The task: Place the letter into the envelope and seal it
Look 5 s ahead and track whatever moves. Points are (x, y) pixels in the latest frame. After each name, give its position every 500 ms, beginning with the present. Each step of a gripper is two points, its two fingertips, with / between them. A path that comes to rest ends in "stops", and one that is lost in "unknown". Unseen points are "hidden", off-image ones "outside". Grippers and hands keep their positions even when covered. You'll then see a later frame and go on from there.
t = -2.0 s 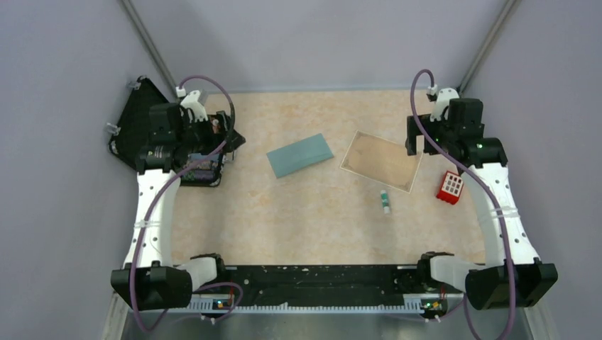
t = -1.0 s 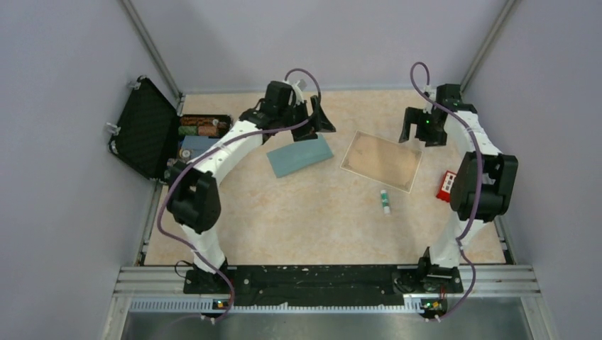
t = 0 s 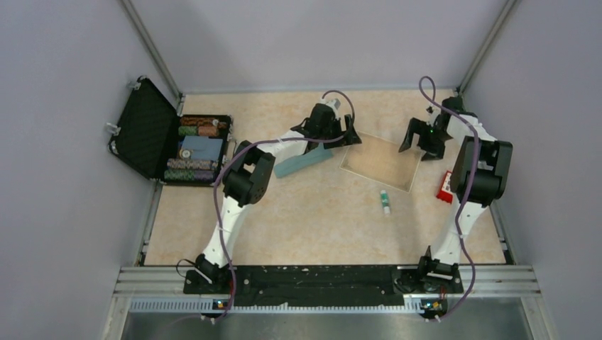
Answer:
tan and cream letter sheet: (381, 162) (370, 165) (368, 167) (375, 172) (376, 171) (374, 159) (373, 115) (355, 105) (354, 104) (353, 103) (346, 108)
robot's left gripper: (343, 145)/(360, 142) (348, 150)/(364, 147) (350, 152)/(365, 149) (353, 154)/(368, 153) (353, 154)/(368, 153) (349, 143)/(365, 145) (270, 70)/(289, 74) (297, 112)/(306, 114) (310, 120)/(318, 118) (320, 109)/(327, 111) (314, 104)/(317, 104)
robot's right gripper: (399, 152)/(420, 160) (384, 152)/(398, 164) (382, 142)/(391, 155) (380, 142)/(391, 153) (390, 160)/(396, 164) (391, 162)/(391, 162) (378, 99)/(378, 99) (373, 103)/(373, 103) (371, 104)/(371, 104) (371, 107)/(371, 107) (371, 116)/(371, 116)

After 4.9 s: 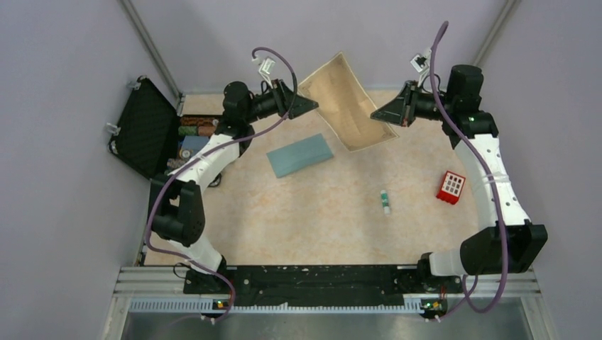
tan and cream letter sheet: (347, 103) (340, 137) (315, 173) (317, 188) (319, 177) (322, 154) (322, 155) (322, 158) (323, 155) (322, 155) (317, 165)
robot's left gripper: (314, 102)/(318, 103) (311, 127)/(311, 127) (299, 174)/(299, 174) (299, 174)/(299, 174) (300, 163)/(302, 176) (306, 166)/(307, 171) (302, 166)/(302, 166) (302, 168)/(302, 168) (301, 168)/(302, 170) (299, 165)/(299, 165) (298, 163)/(298, 163)
robot's right gripper: (371, 115)/(372, 114) (370, 128)/(376, 125) (355, 159)/(360, 139) (345, 165)/(346, 151) (343, 159)/(343, 159) (353, 137)/(353, 136) (355, 137)/(356, 137) (348, 146)/(350, 137) (346, 136)/(346, 136) (345, 138)/(347, 132) (345, 169)/(348, 153)

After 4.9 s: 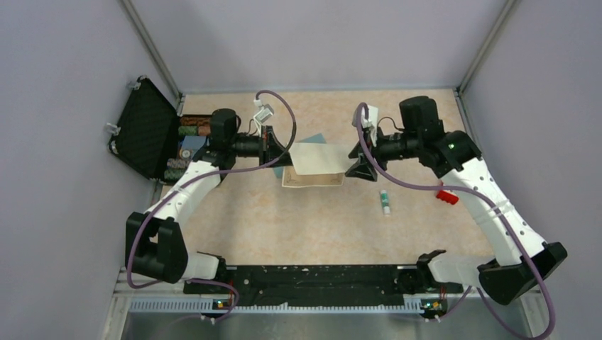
tan and cream letter sheet: (317, 163) (319, 173) (320, 183) (319, 184) (321, 176) (322, 164) (320, 162) (329, 160) (318, 179) (314, 179) (315, 175)
robot's left gripper: (298, 161)/(298, 161) (296, 166)/(296, 166) (301, 172)/(301, 172) (299, 177)/(299, 177) (292, 165)/(293, 179) (292, 160)/(294, 176) (294, 156)/(294, 156) (300, 160)/(302, 175) (295, 135)/(295, 147) (305, 149)/(305, 160) (305, 159)/(305, 169)
robot's right gripper: (345, 173)/(348, 157) (341, 161)/(341, 143) (333, 163)/(334, 146) (330, 173)/(330, 165) (331, 169)/(331, 169) (331, 157)/(331, 157) (330, 157)/(331, 157) (332, 149)/(332, 149) (340, 167)/(340, 166) (331, 161)/(331, 160) (322, 160)/(322, 160)

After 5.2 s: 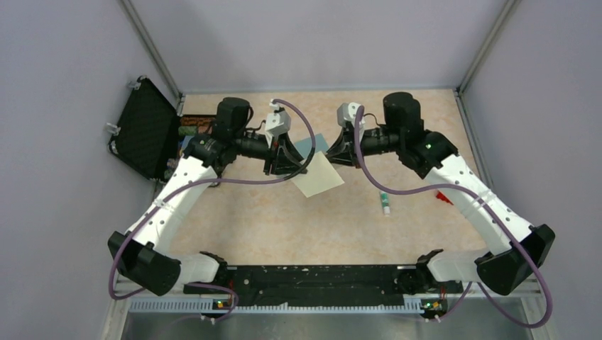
tan and cream letter sheet: (316, 175) (317, 172) (318, 169) (319, 167) (321, 163) (322, 160) (320, 161) (319, 163) (317, 164) (315, 163) (315, 149)
robot's left gripper: (307, 166)/(307, 170) (307, 168)/(307, 168) (308, 166)/(308, 166) (309, 163)/(309, 163) (305, 164)/(305, 168) (305, 167)/(305, 167) (305, 165)/(305, 171) (309, 155)/(309, 160) (314, 148)/(314, 151) stops
robot's right gripper: (320, 160)/(320, 159) (328, 163)/(327, 154) (334, 163)/(334, 148) (325, 158)/(325, 156) (328, 152)/(328, 151) (323, 149)/(323, 140) (318, 140)/(318, 140) (317, 142)/(317, 142) (314, 143)/(314, 143) (312, 140)/(312, 139) (312, 138)/(313, 130)

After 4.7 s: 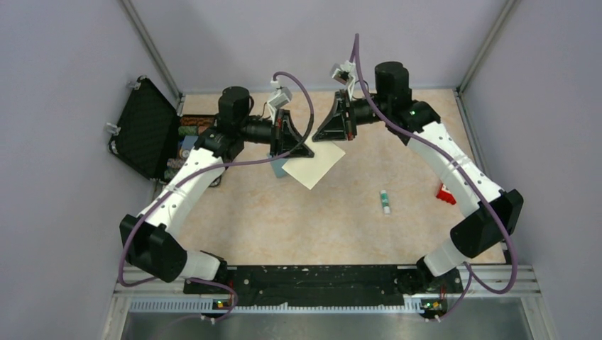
tan and cream letter sheet: (314, 162) (316, 137) (318, 112) (315, 108) (314, 111) (314, 114) (314, 114) (315, 113) (314, 113) (315, 113) (325, 127)
robot's left gripper: (315, 153)/(315, 154) (316, 131)/(316, 131) (315, 105)/(315, 105) (313, 103)/(313, 103) (310, 102)/(312, 102) (313, 125)/(313, 125) (313, 120)/(313, 120) (314, 120)/(314, 120) (314, 119)/(314, 119) (314, 119)/(314, 119) (308, 123)/(313, 124)
robot's right gripper: (312, 138)/(312, 138) (320, 127)/(323, 118) (321, 118)/(322, 113) (321, 115)/(321, 113) (322, 109)/(322, 109) (322, 118)/(323, 117) (320, 114)/(320, 113) (318, 109)/(318, 109) (318, 117)/(318, 117) (317, 114)/(318, 113) (323, 117)/(323, 117)

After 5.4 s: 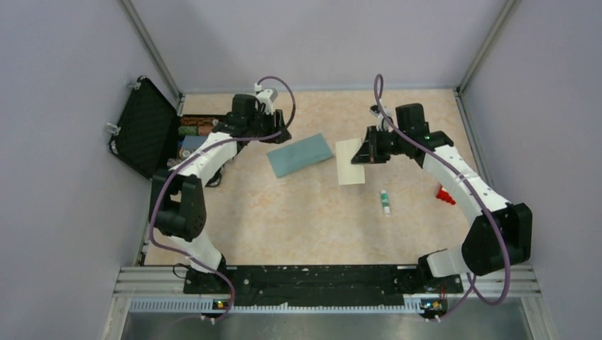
tan and cream letter sheet: (350, 162) (356, 158) (358, 157) (355, 161) (354, 161) (354, 161) (352, 159) (350, 153) (344, 148) (340, 157) (340, 164)
teal envelope: (300, 156) (300, 156) (300, 156) (300, 156) (300, 156) (300, 156) (306, 163) (312, 170) (317, 175) stops
robot's left gripper: (280, 135)/(290, 137) (273, 154)/(279, 148) (279, 166)/(285, 160) (273, 135)/(287, 135) (274, 146)/(286, 148) (275, 145)/(288, 146) (281, 151)/(293, 151) (301, 195)/(312, 195) (289, 163)/(293, 161) (306, 158)/(307, 157) (311, 165)/(312, 163)
robot's right gripper: (352, 161)/(353, 161) (361, 156)/(361, 156) (362, 156)/(363, 156) (358, 162)/(359, 162) (356, 160)/(356, 160) (356, 160)/(356, 160) (356, 159)/(356, 159) (352, 157)/(353, 157) (345, 147)/(345, 147) (341, 158)/(342, 158) (342, 163)/(342, 163)

